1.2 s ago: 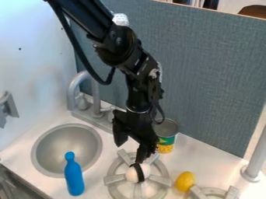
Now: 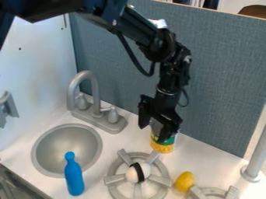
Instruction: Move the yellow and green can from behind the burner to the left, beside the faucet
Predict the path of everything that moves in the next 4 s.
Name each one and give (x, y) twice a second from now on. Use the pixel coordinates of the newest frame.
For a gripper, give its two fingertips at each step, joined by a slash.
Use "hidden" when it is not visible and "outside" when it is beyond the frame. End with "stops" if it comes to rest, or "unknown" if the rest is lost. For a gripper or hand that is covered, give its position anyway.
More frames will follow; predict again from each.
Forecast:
yellow and green can: (164, 136) (164, 136) (164, 136) (160, 135) (148, 131) (133, 127) (131, 129) stops
black robot gripper: (142, 127)/(160, 141) (151, 131)/(171, 145) (156, 131)/(176, 145) (152, 131)/(171, 145) (140, 129)/(158, 142) (126, 124)/(144, 138) (124, 126)/(142, 140) (119, 126)/(136, 139) (114, 127)/(130, 139)

